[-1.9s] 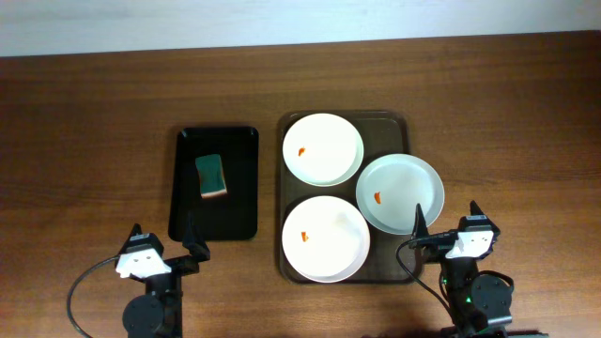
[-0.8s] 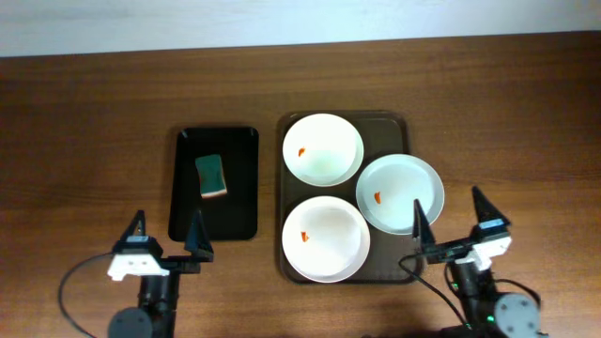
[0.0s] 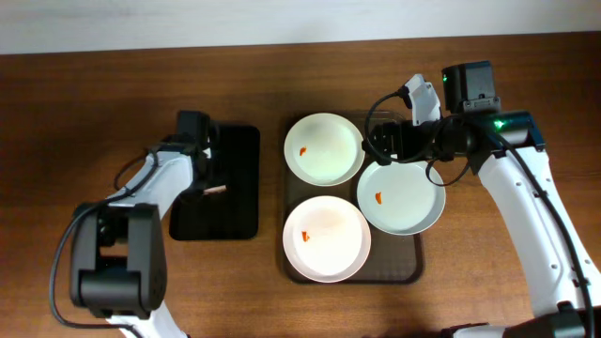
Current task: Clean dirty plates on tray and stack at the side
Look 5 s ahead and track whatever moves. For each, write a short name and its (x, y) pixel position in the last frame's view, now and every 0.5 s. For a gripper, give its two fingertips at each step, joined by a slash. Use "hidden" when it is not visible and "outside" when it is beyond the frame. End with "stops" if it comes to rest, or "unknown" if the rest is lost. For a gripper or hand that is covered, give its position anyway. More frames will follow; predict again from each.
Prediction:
green and orange sponge: (212, 175) (212, 183) (229, 189) (226, 198) (224, 188) (254, 165) (313, 147) (328, 157) (326, 152) (324, 147) (276, 157)
cream white plate: (324, 149) (324, 149) (324, 149) (324, 149) (324, 149) (324, 149) (327, 152) (332, 156) (334, 158) (337, 160) (339, 148)
robot's left gripper: (203, 183)/(222, 178) (202, 178)/(217, 175) (232, 186)/(232, 186) (221, 198)/(235, 197) (223, 193)/(223, 193) (238, 154)/(238, 154) (311, 131)/(311, 131) (322, 155)/(322, 155) (284, 119)/(284, 119) (319, 140)/(320, 140) (288, 135)/(289, 135)
robot's right gripper: (364, 146)/(403, 141) (365, 148)/(403, 143) (365, 148)/(403, 144) (365, 148)/(403, 144) (368, 142)/(406, 137) (379, 131)/(418, 126) (362, 153)/(368, 153) (365, 159)/(366, 159) (366, 161)/(366, 161) (374, 157)/(375, 157) (375, 160)/(375, 160)

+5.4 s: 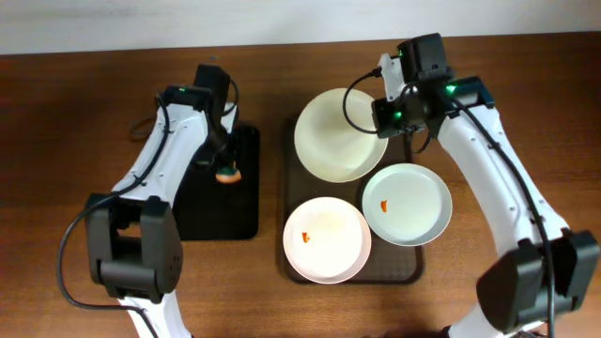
green and orange sponge: (227, 168) (205, 180) stops
cream white plate: (341, 135) (245, 155) (224, 155) (230, 153) (314, 157) (418, 161) (521, 166) stops
pale blue plate: (407, 205) (407, 205) (407, 205) (407, 205) (407, 205) (408, 205) (409, 205) (407, 192) (403, 179) (371, 166) (342, 161)
robot's left gripper: (230, 157)/(230, 157) (107, 165)/(154, 144) (68, 173)/(121, 148) (68, 173)/(121, 148) (82, 166)/(133, 143) (82, 166)/(133, 143) (82, 166)/(133, 143) (86, 165)/(136, 143) (87, 165)/(137, 143) (92, 168)/(141, 147) (193, 179)/(208, 175)
robot's right gripper: (382, 118)/(382, 118) (269, 129)/(269, 128) (231, 125)/(231, 125) (238, 122)/(238, 122) (516, 114)/(516, 114) (540, 171)/(553, 190) (450, 214)/(453, 214) (404, 170)/(411, 172) (446, 196)/(446, 197) (383, 158)/(384, 158) (382, 156)/(395, 158)

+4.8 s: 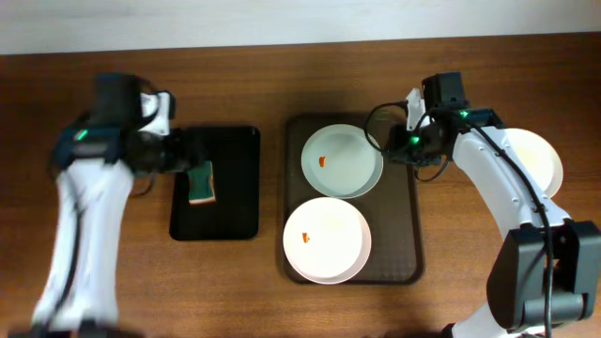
green and orange sponge: (201, 182) (204, 183) (211, 184) (215, 183) (215, 185) (257, 172) (310, 154) (325, 150) (299, 150) (223, 143) (204, 164)
pale blue plate: (342, 161) (342, 161) (342, 161) (342, 161) (342, 161) (344, 162) (346, 163) (344, 165) (342, 168) (346, 161) (317, 153)
robot's left gripper: (159, 157)/(201, 150) (209, 178)/(209, 178) (214, 185)/(214, 185) (201, 176)/(221, 174) (203, 178)/(222, 176) (220, 176)/(220, 176) (310, 126)/(310, 126) (339, 159)/(339, 159) (302, 129)/(302, 129) (216, 140)/(216, 140) (207, 174)/(209, 174)
robot's right gripper: (383, 151)/(396, 153) (382, 156)/(395, 158) (382, 156)/(395, 158) (382, 156)/(395, 158) (382, 156)/(395, 158) (382, 154)/(395, 156) (379, 167)/(386, 168) (383, 168)/(384, 168) (381, 175)/(381, 175) (385, 163)/(385, 163) (385, 149)/(386, 149)

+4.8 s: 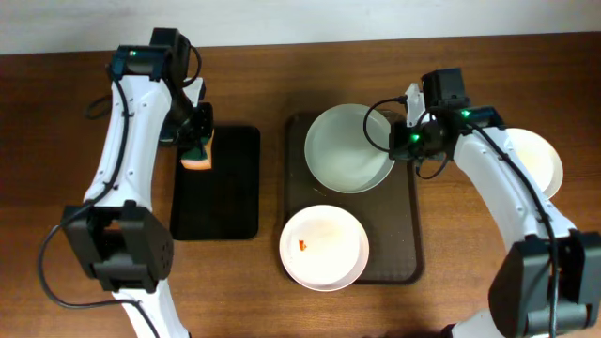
green and orange sponge: (197, 150) (215, 184) stops
pale blue plate: (349, 148) (268, 161) (224, 156) (199, 152) (203, 148) (292, 146) (497, 144) (520, 165) stops
pinkish white plate: (324, 248) (324, 248) (324, 248) (324, 248) (324, 248) (324, 248) (324, 248) (324, 248) (329, 237) (353, 185) (349, 190)
robot's left gripper: (199, 145)/(199, 145) (126, 157)/(161, 147) (81, 179)/(119, 163) (80, 179)/(120, 163) (78, 175)/(118, 159) (70, 179)/(127, 156) (70, 179)/(127, 156) (70, 179)/(127, 156) (76, 176)/(132, 154) (75, 174)/(131, 151) (121, 170)/(166, 157)
robot's right gripper: (392, 148)/(392, 148) (315, 147)/(315, 147) (235, 136)/(235, 136) (225, 119)/(225, 119) (233, 114)/(233, 114) (251, 117)/(251, 117) (536, 153)/(536, 153) (539, 178)/(554, 201) (358, 243)/(375, 240) (393, 183)/(393, 183) (387, 188)/(388, 188)

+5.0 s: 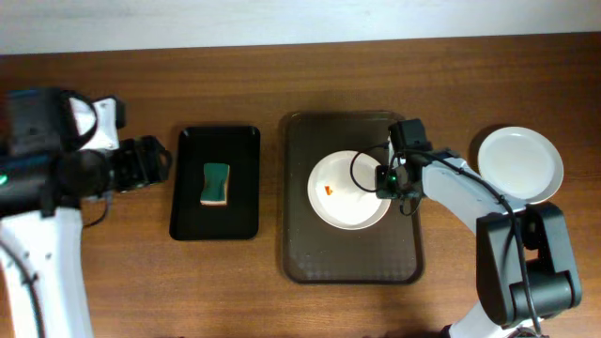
green and orange sponge: (215, 184) (217, 184) (222, 186) (224, 189) (226, 187) (229, 184) (227, 188) (241, 186) (317, 176) (325, 179) (310, 174)
robot's left gripper: (121, 170)/(166, 157) (212, 183)/(220, 182) (206, 176)/(229, 175) (219, 202)/(229, 202) (220, 183)/(232, 183) (215, 173)/(235, 174) (231, 187)/(231, 187) (230, 184)/(230, 184) (317, 150)/(317, 150) (339, 186)/(339, 186) (314, 175)/(314, 175)

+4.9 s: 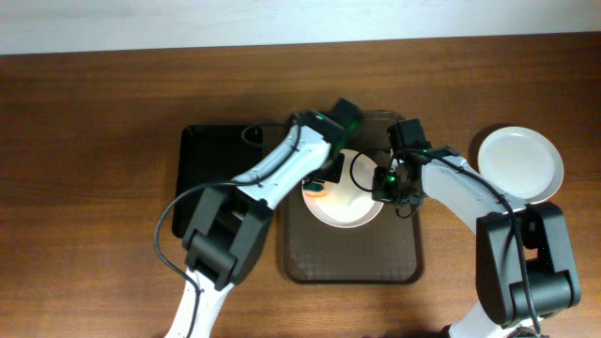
green and orange sponge: (317, 181) (280, 143) (236, 167) (218, 176) hidden hidden (218, 176) hidden (218, 176) stops
pinkish white plate: (344, 188) (346, 192) (347, 195) (342, 188) (260, 174) (193, 177) (182, 144) (193, 154) (314, 118) (474, 131) (525, 161)
robot's left gripper: (316, 175)/(316, 175) (278, 135)/(278, 135) (218, 159)/(221, 159) (85, 153)/(138, 131) (46, 168)/(101, 138) stops
robot's right gripper: (383, 196)/(383, 196) (385, 199)/(385, 199) (385, 199)/(385, 199) (385, 197)/(385, 197) (289, 136)/(289, 136) (221, 144)/(221, 144) (208, 108)/(208, 107) (206, 105)/(206, 105) (327, 102)/(328, 102) (547, 165)/(547, 166) (515, 137)/(530, 157)

